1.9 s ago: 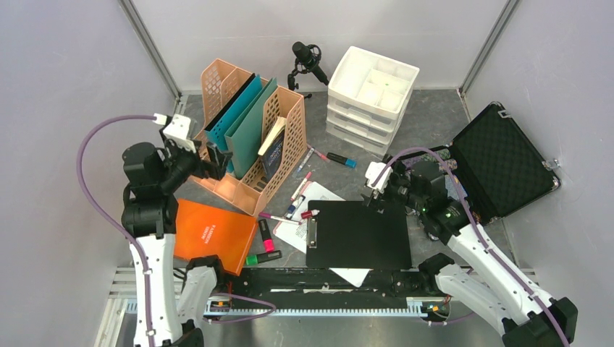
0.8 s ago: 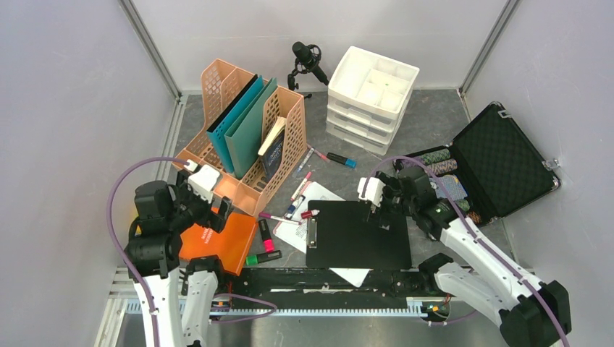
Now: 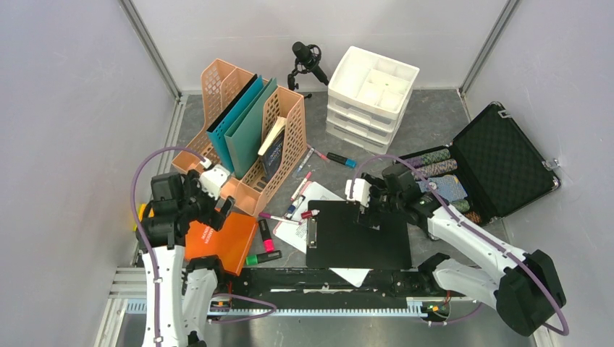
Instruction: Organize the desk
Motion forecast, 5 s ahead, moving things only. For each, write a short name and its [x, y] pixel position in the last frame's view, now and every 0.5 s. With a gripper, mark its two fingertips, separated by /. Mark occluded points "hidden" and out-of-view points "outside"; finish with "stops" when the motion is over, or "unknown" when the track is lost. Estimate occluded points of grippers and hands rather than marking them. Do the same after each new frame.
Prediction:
small red and white stick: [310, 214] [310, 214] [310, 214] [310, 214] [310, 214] [310, 214] [310, 214] [310, 214] [314, 211] [322, 206] [334, 200]
robot's left gripper: [205, 194]/[229, 211] [202, 198]/[226, 214] [210, 192]/[232, 209] [229, 199]/[246, 221] [273, 201]/[280, 228] [295, 195]/[302, 220] [267, 190]/[277, 217] [293, 199]/[298, 224] [302, 194]/[307, 217] [303, 178]/[312, 200] [316, 175]/[327, 197]
robot's right gripper: [357, 219]/[361, 191] [340, 222]/[339, 193] [341, 219]/[341, 191] [350, 223]/[350, 195] [353, 223]/[354, 196] [363, 218]/[368, 192] [354, 229]/[354, 203] [358, 225]/[360, 199] [366, 224]/[370, 198] stops

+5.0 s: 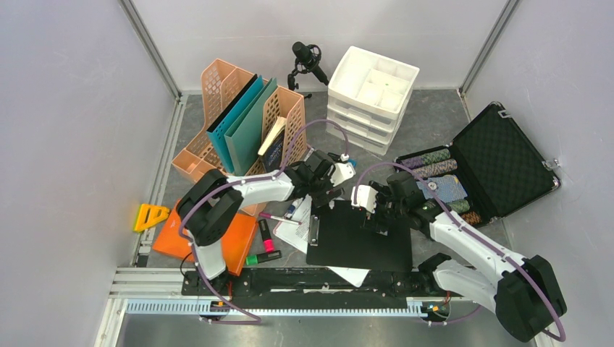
peach file organizer: [245, 137] [245, 137] [245, 137] [245, 137] [245, 137] [244, 136] [243, 135] [241, 135] [237, 136] [233, 136] [231, 134]
grey-green folder: [248, 127] [248, 127] [248, 127] [248, 127] [248, 127] [247, 126] [246, 125] [242, 122] [235, 120] stops
teal blue folder: [232, 121] [232, 121] [232, 121] [232, 121] [232, 121] [231, 120] [230, 118] [228, 117] [221, 116] stops
dark blue book: [272, 148] [272, 148] [272, 148] [270, 147] [268, 146] [266, 144] [265, 142] [263, 141] [260, 139] [259, 135] [260, 131]
robot's left gripper: [316, 175]/[327, 197] [324, 173]/[338, 191] [298, 152]/[315, 171] [264, 170]/[281, 192] [251, 183]/[266, 201] [262, 184]/[268, 189] [267, 186]/[268, 186] [269, 185]/[269, 185] [270, 184]/[270, 184] [279, 173]/[279, 173] [285, 165]/[289, 164]
robot's right gripper: [367, 224]/[372, 199] [365, 224]/[371, 200] [345, 219]/[350, 197] [342, 207]/[352, 187] [349, 189]/[363, 171] [353, 189]/[367, 171] [356, 189]/[371, 171] [359, 189]/[373, 171] [360, 188]/[375, 170] [360, 188]/[375, 170] [359, 200]/[370, 178]

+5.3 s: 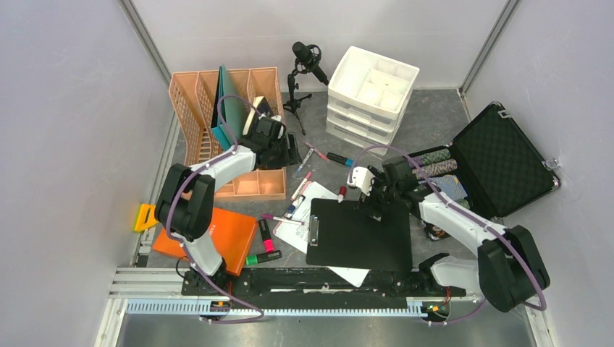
robot's left gripper: [284, 165]/[301, 161] [275, 163]/[298, 166] [301, 191]/[316, 206] [318, 191]/[330, 204] [320, 191]/[330, 205] [320, 193]/[330, 207] [321, 197]/[329, 211] [324, 200]/[328, 213] [324, 205]/[327, 215] [322, 211]/[326, 217] [322, 213]/[326, 217]
robot's right gripper: [363, 210]/[370, 186] [371, 228]/[373, 203] [370, 236]/[370, 210] [372, 253]/[365, 226] [380, 274]/[363, 249] [380, 274]/[362, 251] [379, 272]/[364, 249] [379, 272]/[367, 250] [379, 271]/[369, 252] stops

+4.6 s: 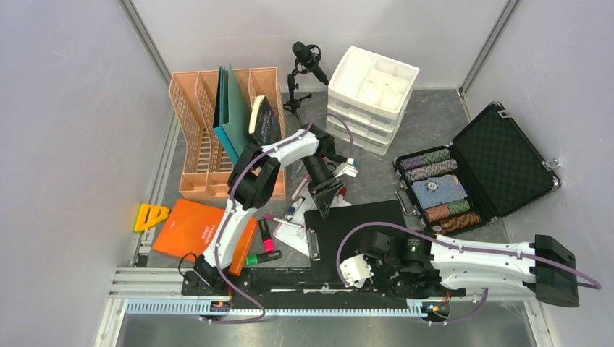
black clipboard: [358, 240] [357, 240] [356, 241] [356, 240] [357, 228] [356, 209] [346, 187] [337, 177] [329, 179] [324, 180] [324, 180]
robot's left gripper: [322, 211]/[326, 217] [323, 213]/[326, 217] [323, 219]/[325, 221] [325, 220]/[325, 221] [324, 215]/[324, 215] [329, 195]/[329, 195] [323, 176]/[323, 176] [309, 167]/[309, 167] [297, 171]/[297, 171] stops
robot's right gripper: [378, 270]/[372, 254] [378, 269]/[373, 255] [378, 268]/[373, 255] [378, 268]/[373, 254] [377, 268]/[369, 240] [357, 202]/[362, 171] [366, 179]/[379, 150] [366, 159]/[383, 130] [367, 167]/[379, 137] [363, 174]/[372, 146] [366, 180]/[372, 156]

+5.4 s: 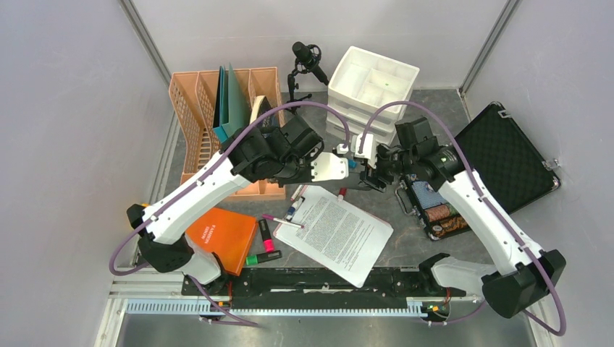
black clipboard: [324, 180] [330, 179] [336, 178] [345, 174] [354, 170] [361, 165] [367, 161] [364, 163] [362, 164] stops
robot's left gripper: [297, 172]/[297, 172] [298, 173]/[298, 173] [299, 163]/[299, 173] [293, 152]/[295, 174] [272, 140]/[285, 159] [290, 150]/[304, 164] [312, 144]/[324, 165] [327, 112]/[331, 141] [318, 126]/[318, 152] [322, 140]/[319, 161] [324, 150]/[323, 154]
robot's right gripper: [358, 183]/[360, 164] [356, 189]/[357, 178] [365, 192]/[366, 182] [370, 190]/[372, 181] [376, 179]/[379, 171] [376, 164]/[380, 157] [381, 172]/[385, 165] [382, 179]/[385, 170] stops

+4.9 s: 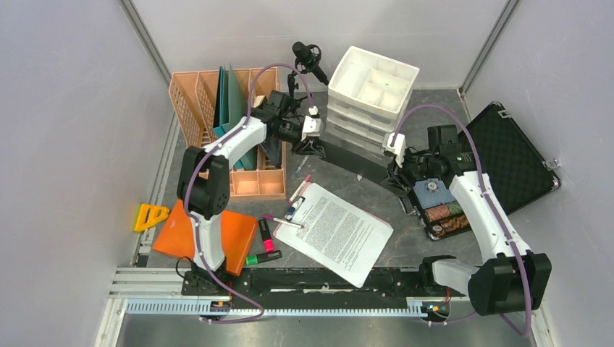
black clipboard: [359, 164] [350, 161] [344, 161] [348, 168] [349, 168] [349, 169] [347, 167] [342, 140] [338, 118] [332, 126] [326, 129]
robot's left gripper: [324, 149]/[323, 155] [317, 149]/[317, 150] [297, 149]/[296, 151] [302, 156]/[302, 158] [304, 155]/[303, 157] [304, 152]/[303, 157] [292, 118]/[297, 149] [271, 120]/[289, 141] [289, 118]/[305, 131] [310, 125]/[311, 132] [307, 137]/[307, 137]
robot's right gripper: [381, 181]/[384, 173] [384, 175]/[388, 163] [390, 164]/[402, 137] [359, 177]/[365, 146] [352, 174]/[354, 165] [354, 169]/[354, 169] [359, 171]/[359, 171] [360, 143]/[360, 143] [356, 127]/[356, 127] [354, 134]/[354, 134] [354, 137]/[355, 133]

